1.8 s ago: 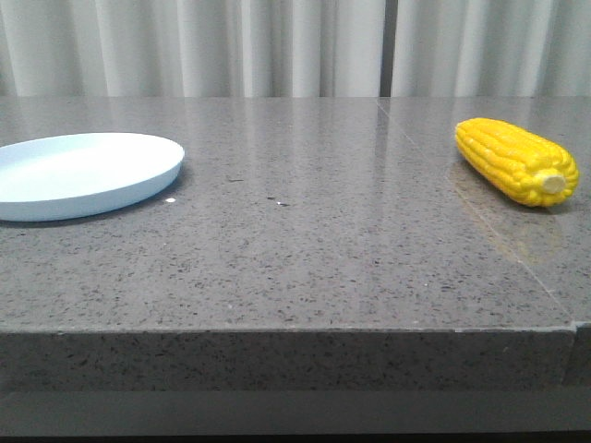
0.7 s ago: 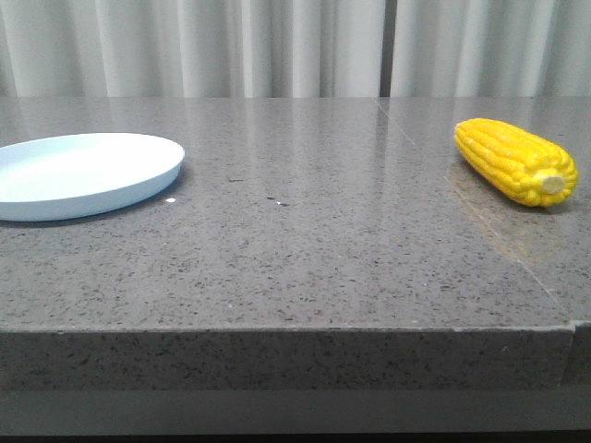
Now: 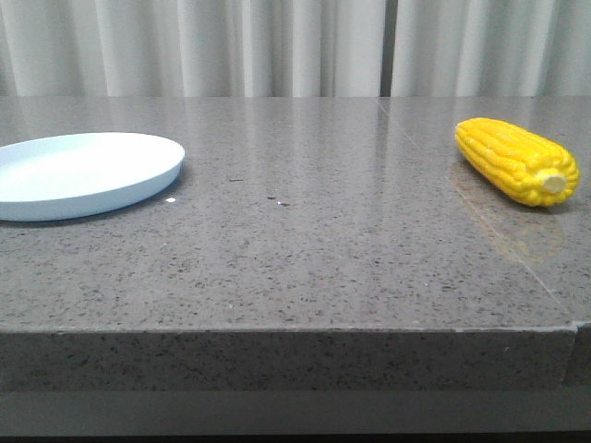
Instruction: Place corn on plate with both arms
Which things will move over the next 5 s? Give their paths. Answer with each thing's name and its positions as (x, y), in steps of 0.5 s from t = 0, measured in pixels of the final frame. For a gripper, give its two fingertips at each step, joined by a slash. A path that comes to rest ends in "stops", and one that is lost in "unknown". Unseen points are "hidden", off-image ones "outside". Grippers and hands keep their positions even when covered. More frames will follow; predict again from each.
light blue plate: (67, 175) (67, 175) (67, 175) (67, 175) (67, 175) (67, 175) (67, 175) (67, 175) (78, 181) (151, 162) (256, 128)
robot's left gripper: outside outside outside outside outside outside outside outside/(8, 160) outside (16, 118)/(19, 118) (160, 83)/(162, 83)

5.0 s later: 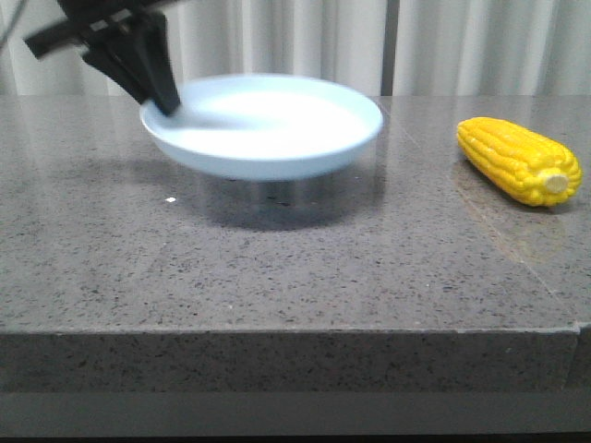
light blue plate: (262, 126) (270, 179) stops
yellow corn cob: (517, 162) (517, 162) (517, 162) (517, 162) (517, 162) (517, 162) (516, 146) (515, 118) (514, 91) (418, 45) (287, 160)
robot's left gripper: (167, 90)/(168, 90) (174, 133)/(194, 128) (86, 25)/(105, 24) outside outside outside outside outside outside outside outside
robot's right gripper: outside outside outside outside outside outside outside (483, 168)/(555, 182) (485, 164)/(526, 175) (388, 48)/(432, 55) (259, 164)/(302, 166)

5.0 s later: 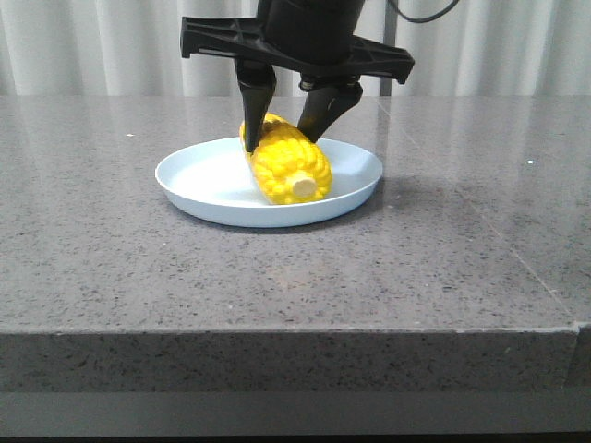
robot's right gripper: (259, 164)/(302, 166) (247, 58)/(318, 70) outside outside outside outside stops

